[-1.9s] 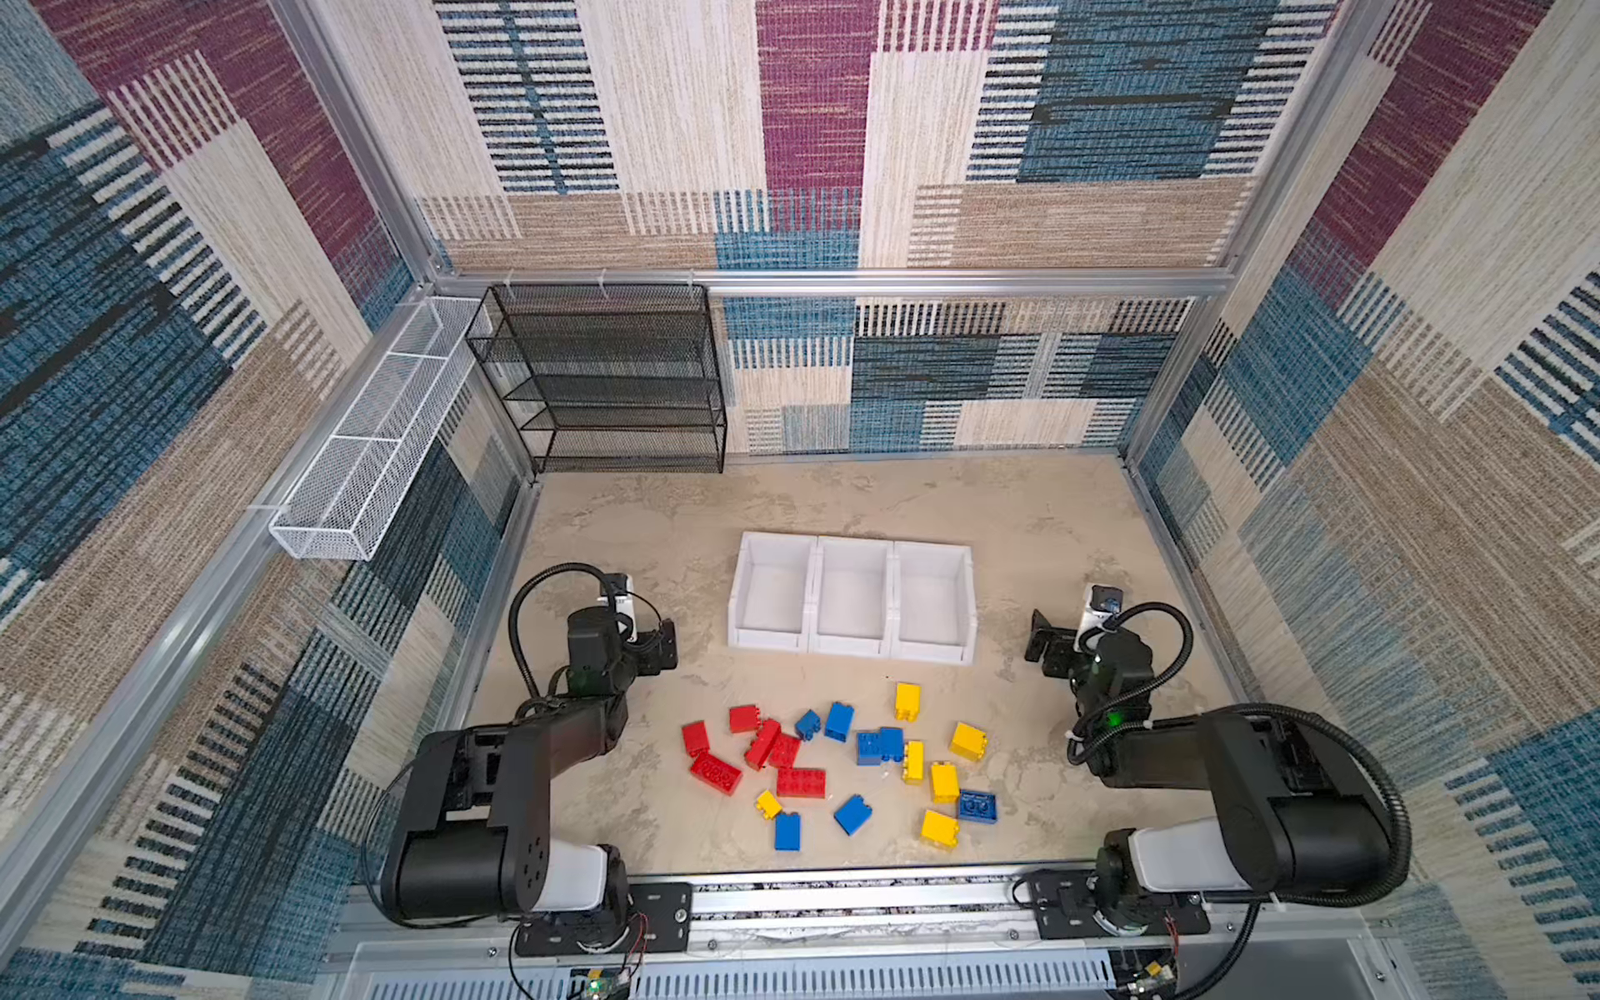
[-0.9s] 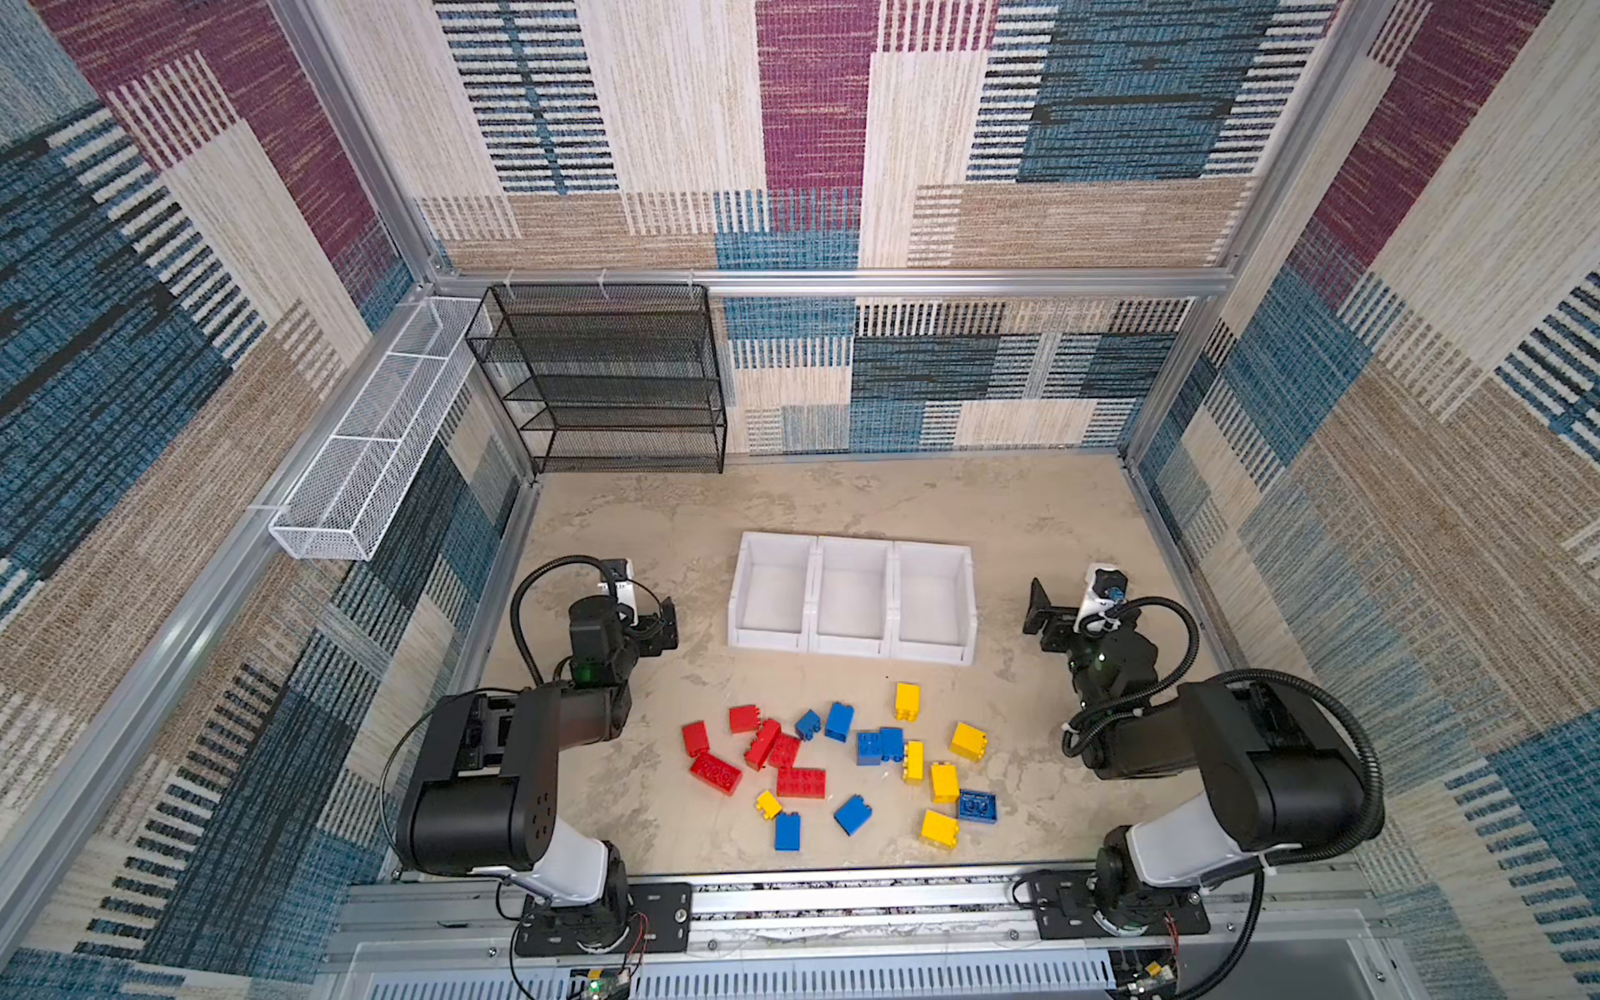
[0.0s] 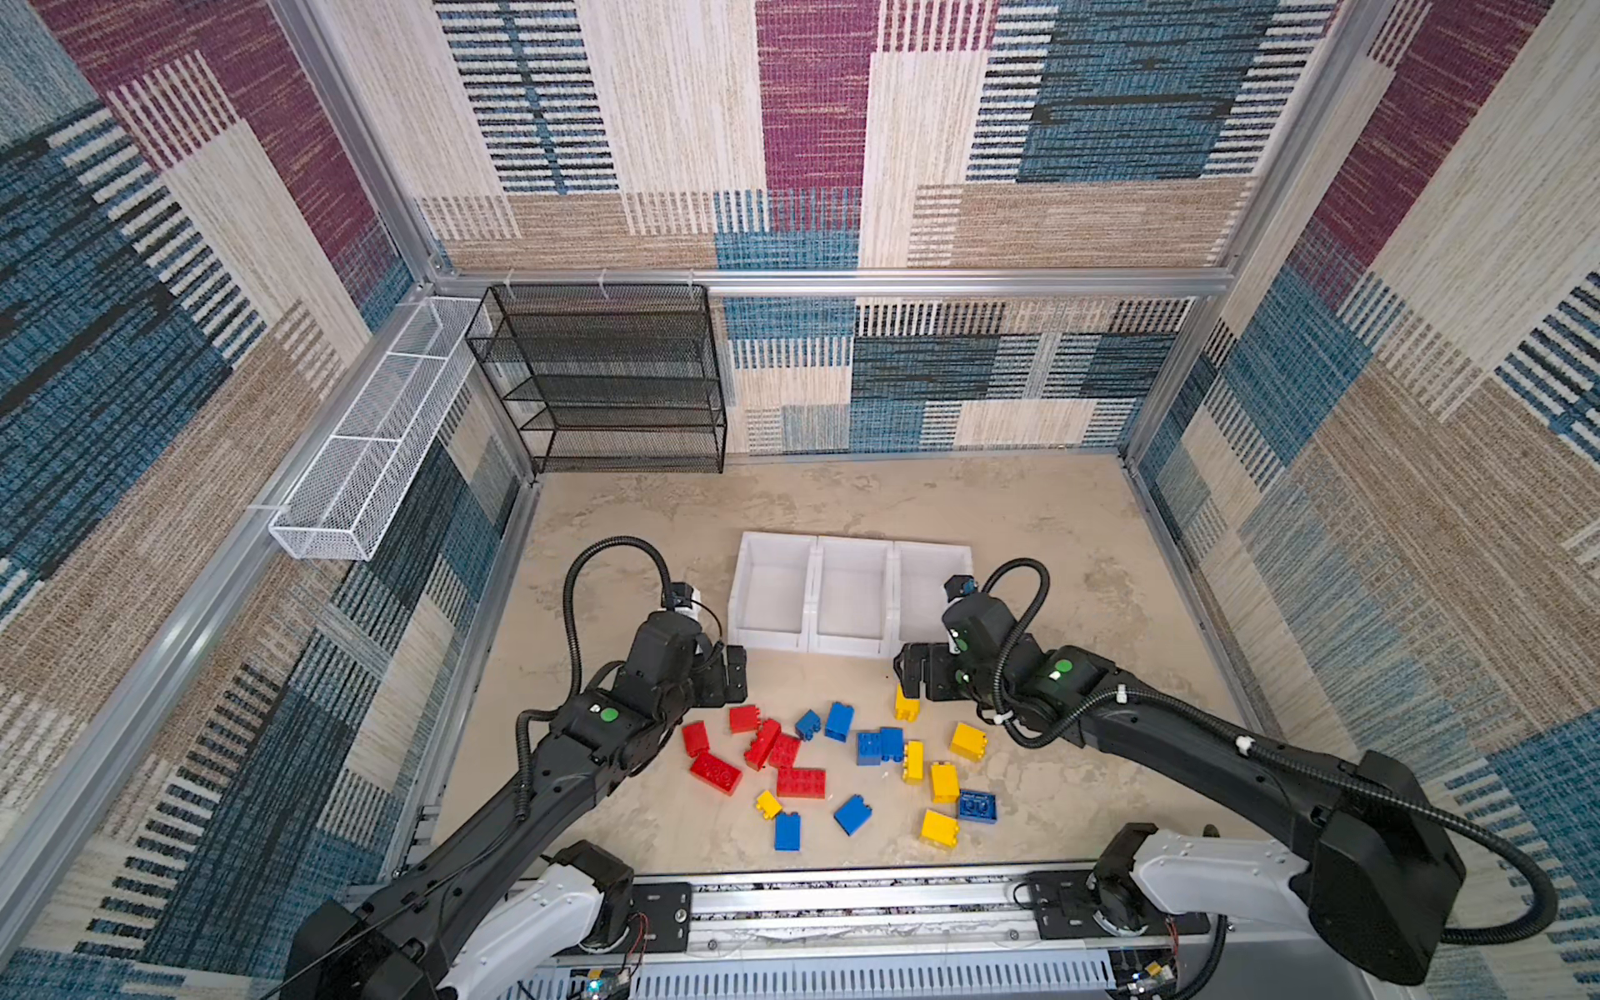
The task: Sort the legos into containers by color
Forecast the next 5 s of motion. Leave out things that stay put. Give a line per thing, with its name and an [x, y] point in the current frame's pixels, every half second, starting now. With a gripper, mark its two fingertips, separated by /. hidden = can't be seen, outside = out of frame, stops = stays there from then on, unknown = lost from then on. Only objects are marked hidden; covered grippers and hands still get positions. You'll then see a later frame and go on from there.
yellow lego brick: [908, 700] [908, 700] hidden hidden hidden hidden [919, 610] stops
robot's left gripper: [680, 657]/[744, 656] [683, 674]/[746, 672] [688, 681]/[750, 679] [687, 684]/[749, 682] [686, 682]/[748, 680] [690, 686]/[750, 682] [694, 691]/[753, 687] [754, 685]/[806, 698] [834, 734]/[881, 756] [849, 741]/[895, 760] [859, 743]/[885, 754]
robot's right gripper: [896, 665]/[955, 665] [893, 686]/[943, 688] [894, 699]/[925, 700] [897, 694]/[918, 695] [913, 613]/[934, 614] [919, 603]/[939, 604] [902, 590]/[943, 591] [926, 584]/[971, 587] [945, 612]/[992, 618] [946, 623]/[992, 630] [948, 626]/[993, 634]

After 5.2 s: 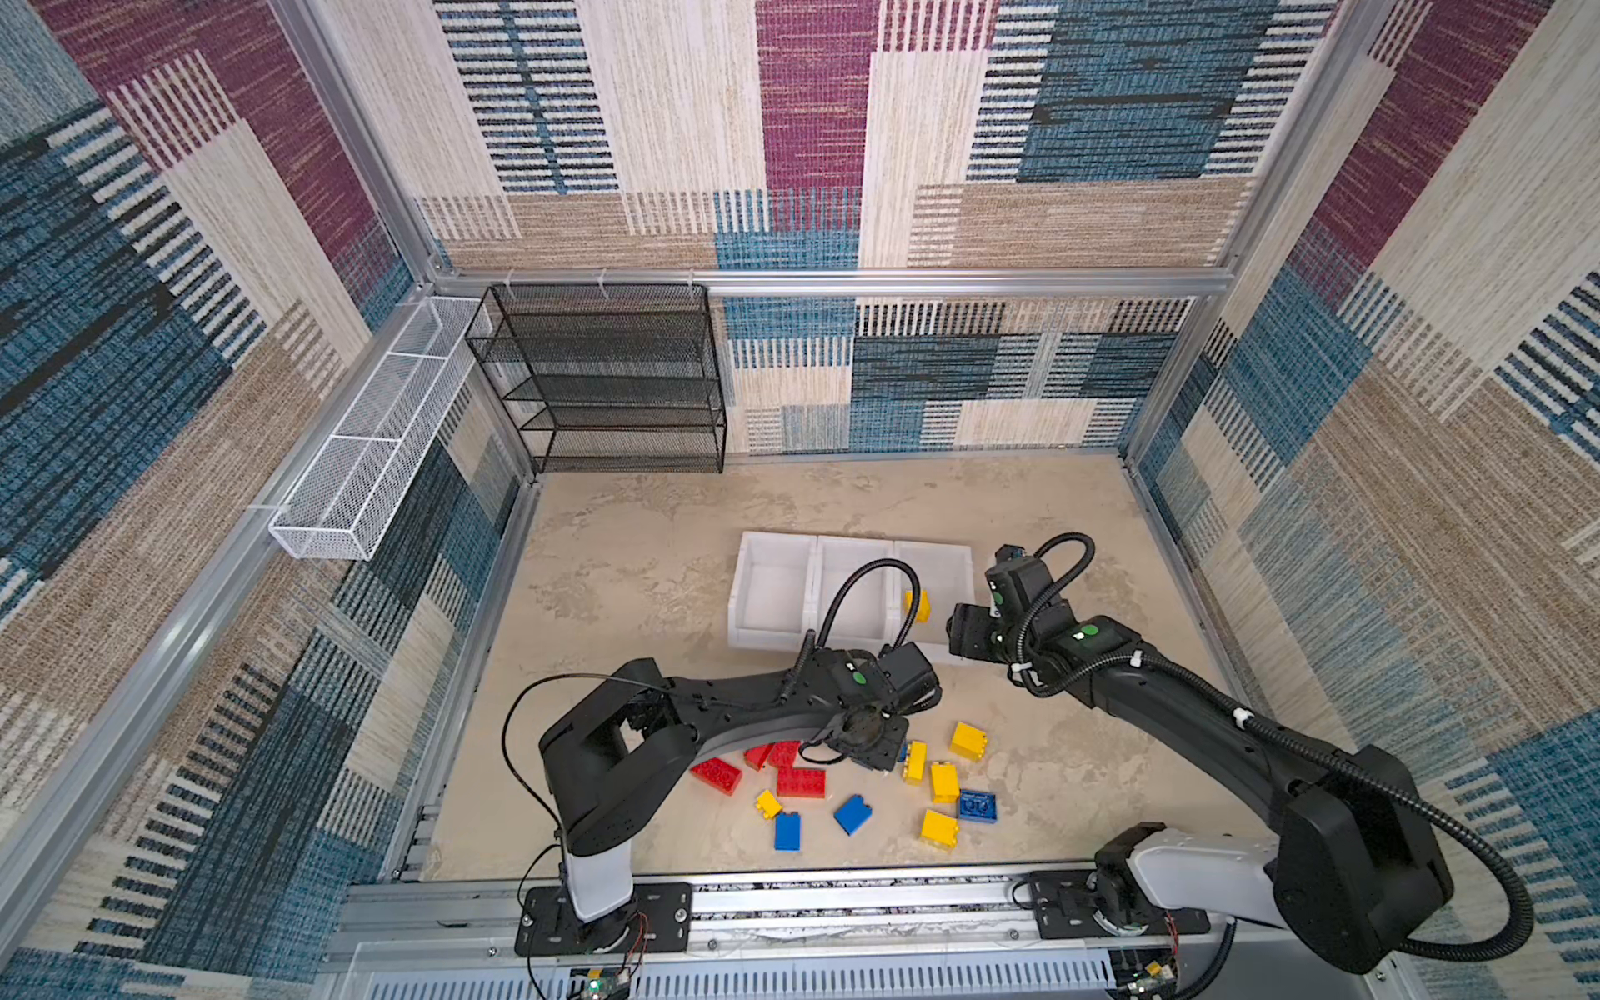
long red lego brick: [763, 743] [763, 743] [763, 743] [763, 743] [763, 743] [763, 744] [765, 745] [768, 745] [768, 745] hidden [775, 595]
robot's left gripper: [862, 743]/[882, 752] [860, 639]/[881, 647] [850, 593]/[872, 600] [833, 594]/[867, 605] [761, 670]/[797, 679] [749, 730]/[781, 737] [758, 737]/[783, 745] [754, 734]/[777, 741] [769, 737]/[781, 741] [767, 658]/[780, 661] [767, 589]/[781, 592]

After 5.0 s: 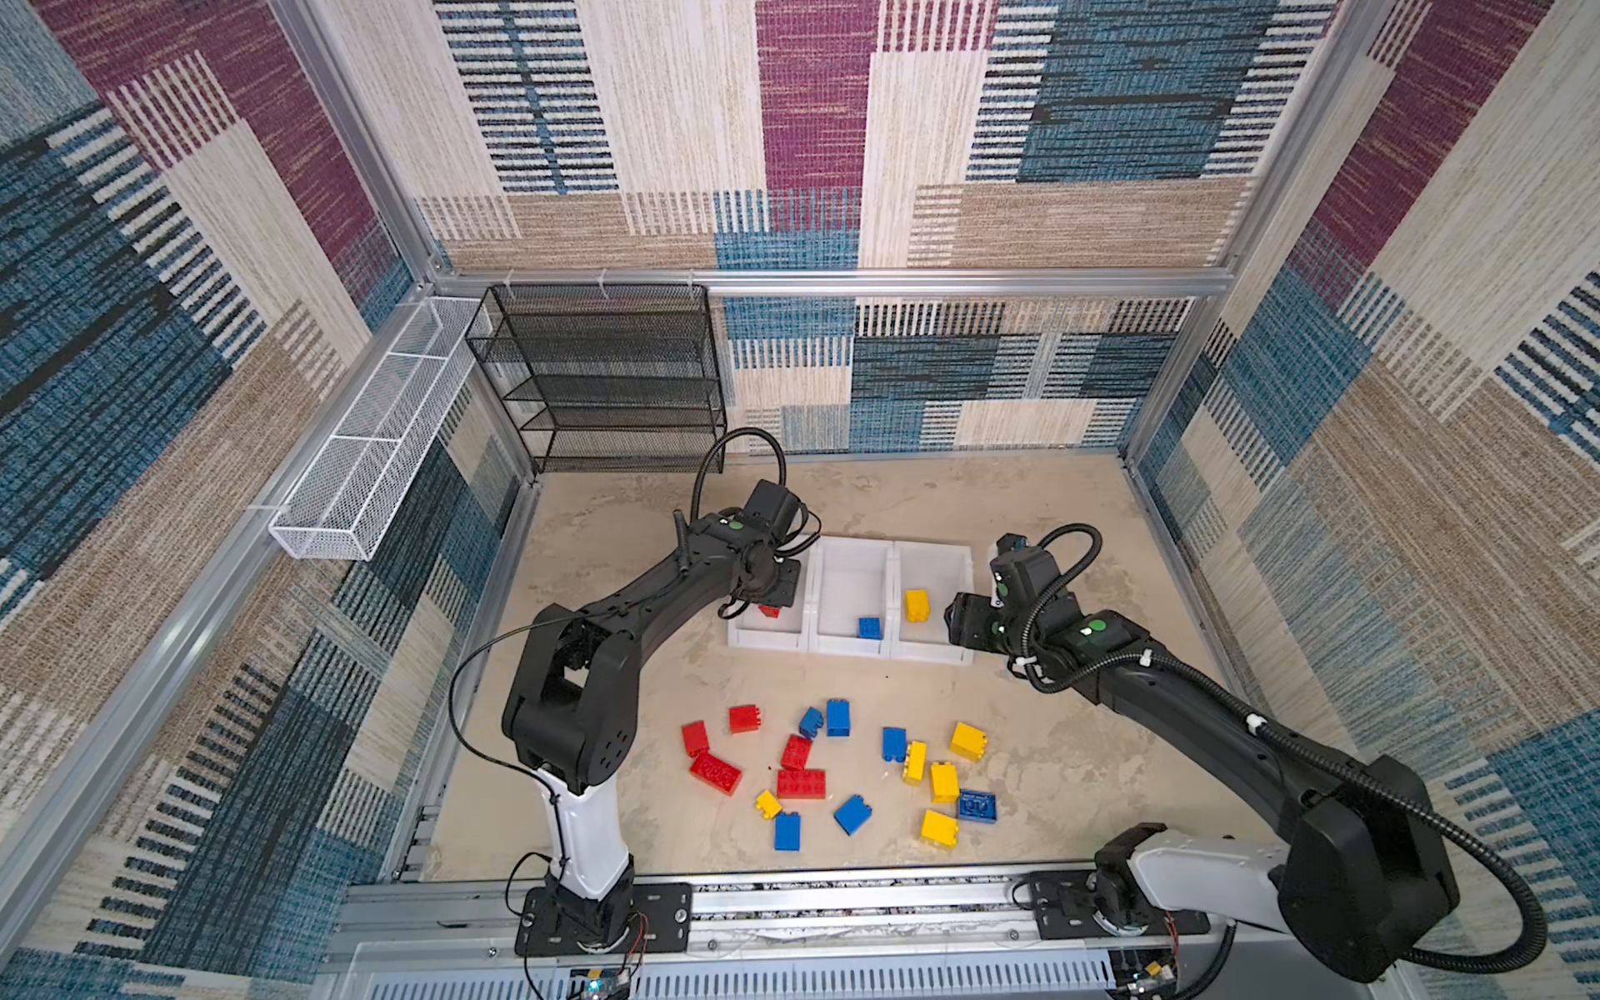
yellow lego brick: [968, 740] [968, 740] [968, 740] [968, 740] [968, 740] [968, 738] [968, 730] hidden [937, 607] stops
robot's left gripper: [767, 589]/[781, 592] [754, 585]/[785, 592] [732, 644]/[766, 646] [732, 667]/[765, 666] [730, 679]/[763, 676] [738, 680]/[770, 677] [738, 679]/[770, 676] [735, 681]/[768, 678] [732, 687]/[765, 684] [734, 691]/[767, 687] [780, 700]/[811, 704]
robot's right gripper: [947, 614]/[989, 622] [950, 624]/[993, 632] [955, 657]/[999, 664] [941, 712]/[988, 718] [949, 724]/[994, 735] [954, 735]/[987, 743] [943, 690]/[971, 697] [932, 583]/[959, 586] stops

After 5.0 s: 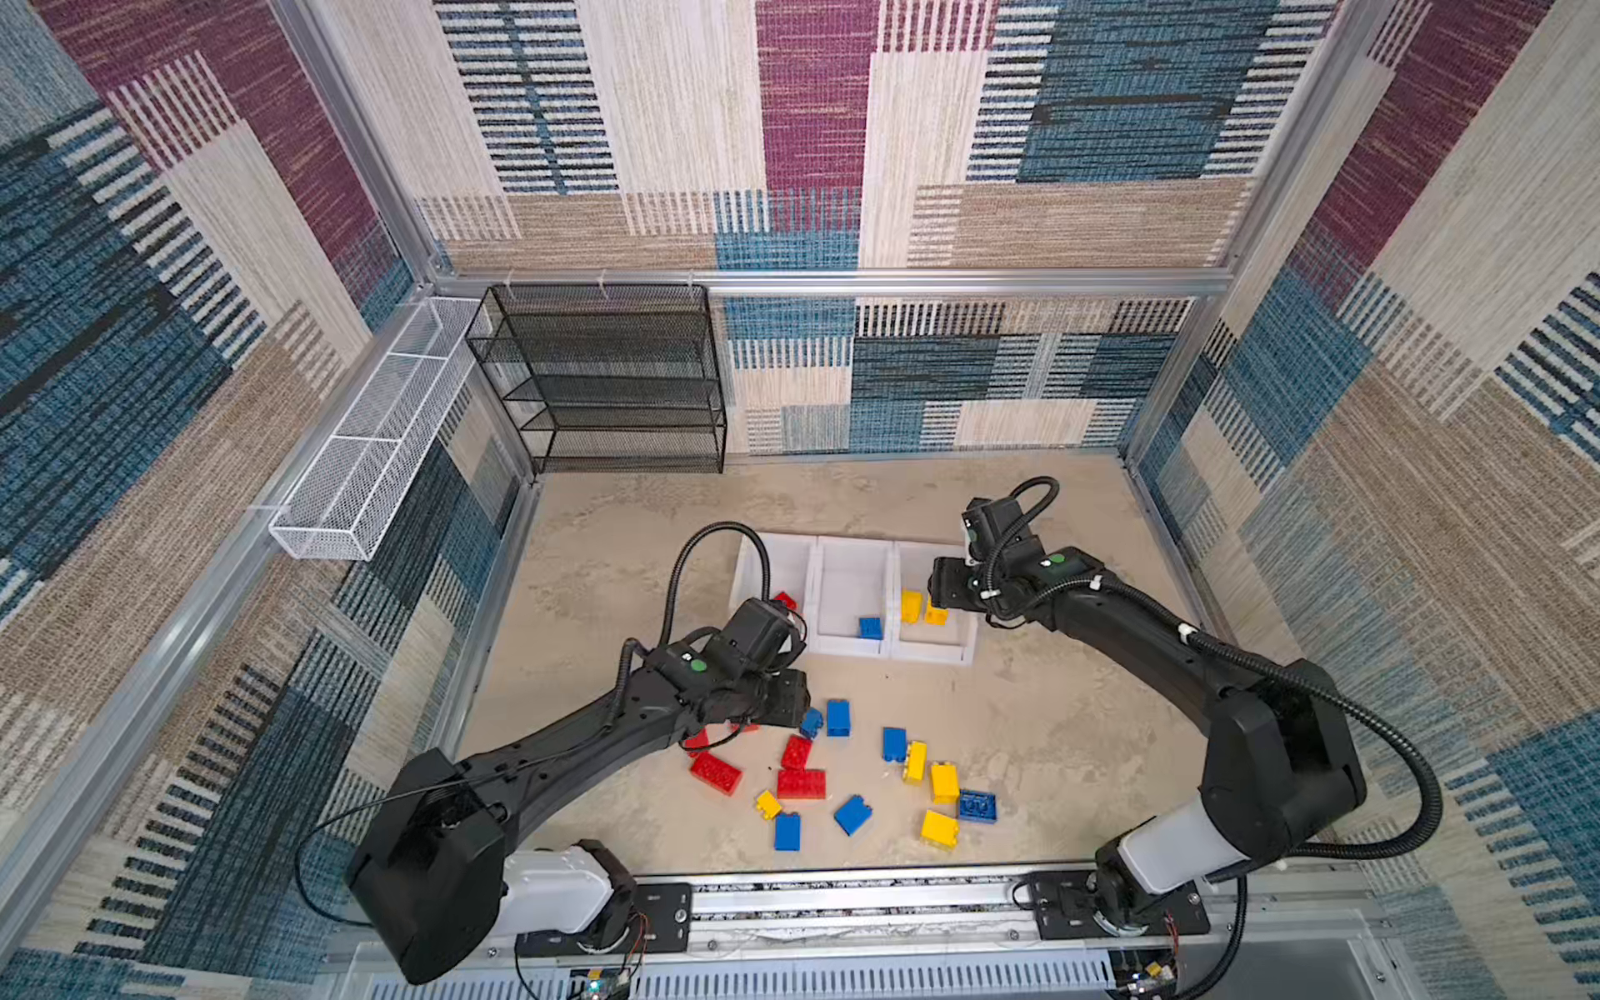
small blue lego brick: [810, 722] hidden hidden hidden hidden [850, 615] stops
robot's left gripper: [779, 700]/[810, 704] [803, 716]/[826, 723] [808, 722]/[822, 727] [829, 661]/[842, 666] [841, 587]/[858, 593] [830, 591]/[855, 600] [788, 628]/[816, 636] [744, 677]/[774, 681] [693, 758]/[732, 750] [696, 790]/[738, 774] [712, 769]/[752, 756]
robot's right gripper: [929, 585]/[970, 590] [932, 590]/[973, 596] [935, 594]/[975, 600] [939, 591]/[980, 598] [945, 593]/[986, 600] [946, 596]/[987, 603] [947, 616]/[987, 623] [924, 645]/[964, 649] [913, 645]/[952, 650] stops

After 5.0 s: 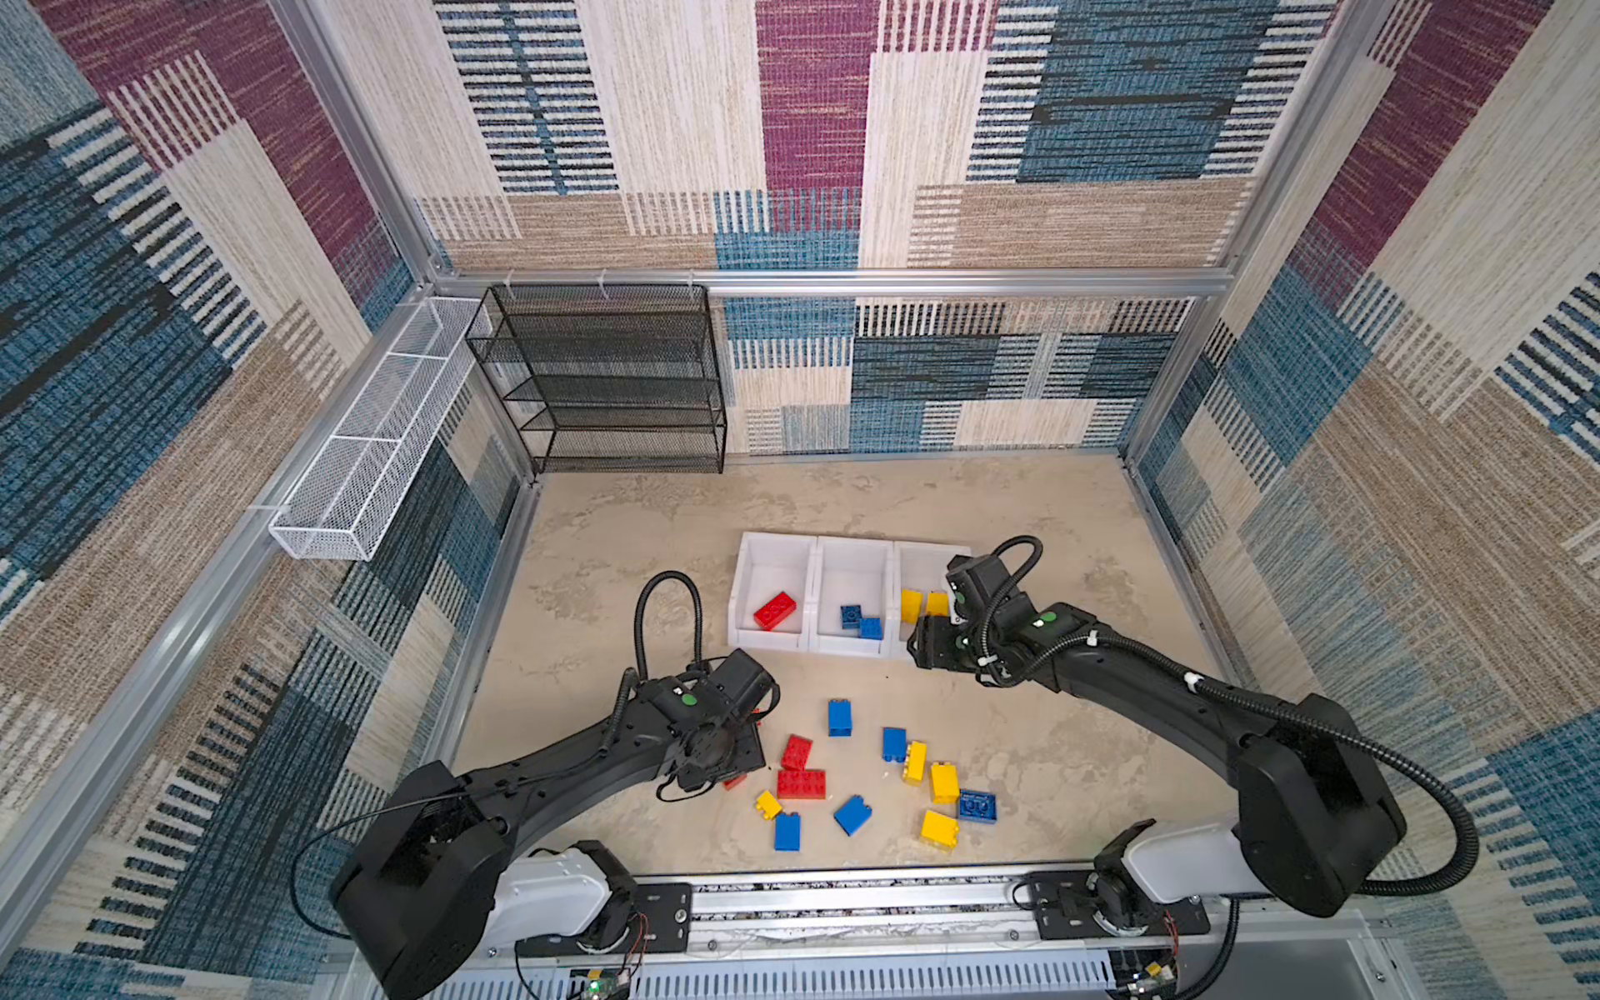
long red lego brick: [723, 767] [723, 767] hidden [763, 592] hidden [763, 582] stops
blue lego brick: [837, 717] [837, 717] [837, 717] [837, 717] [837, 717] [837, 717] [837, 717] hidden hidden hidden [847, 594]
robot's left gripper: [711, 769]/[752, 756] [719, 765]/[740, 760] [744, 654]/[766, 651] [748, 587]/[781, 585] [732, 617]/[768, 616] [700, 683]/[738, 676] [691, 706]/[728, 697] stops
robot's right gripper: [908, 647]/[947, 651] [909, 650]/[948, 655] [909, 644]/[948, 649] [912, 639]/[953, 644] [910, 636]/[951, 642] [883, 658]/[924, 659] [832, 698]/[872, 693] [824, 718]/[856, 712] [831, 714]/[851, 710] [839, 609]/[859, 607] [825, 571]/[864, 565]

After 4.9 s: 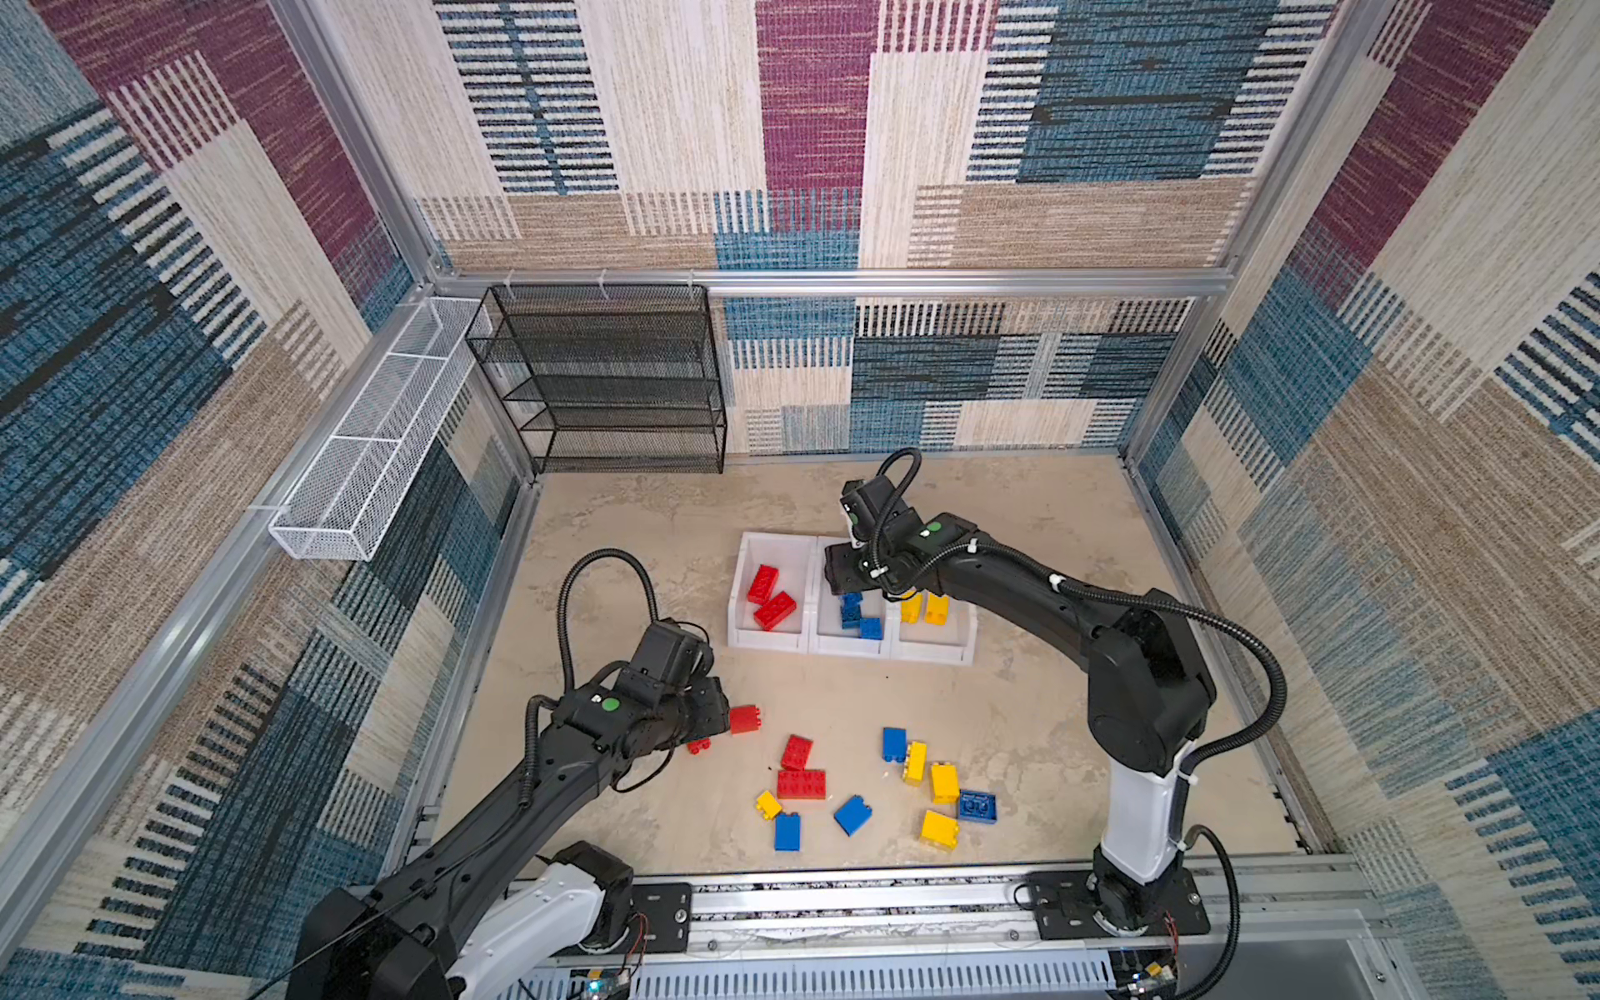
short red lego brick: [695, 735] [695, 735] hidden hidden [700, 732] hidden hidden [792, 575] stops
robot's left gripper: [691, 716]/[727, 706] [689, 719]/[726, 708] [676, 742]/[715, 729] [680, 741]/[714, 731] [692, 731]/[710, 727] [736, 619]/[755, 616] [767, 577]/[797, 577] [753, 591]/[786, 591] [718, 659]/[753, 655] [705, 689]/[740, 680] [703, 694]/[737, 685]
robot's right gripper: [827, 572]/[863, 567] [833, 576]/[872, 570] [845, 597]/[885, 593] [852, 605]/[892, 602] [857, 613]/[896, 611] [862, 603]/[902, 602] [875, 608]/[916, 608] [883, 618]/[925, 619] [893, 705]/[934, 704] [900, 745]/[933, 746] [900, 753]/[919, 753]

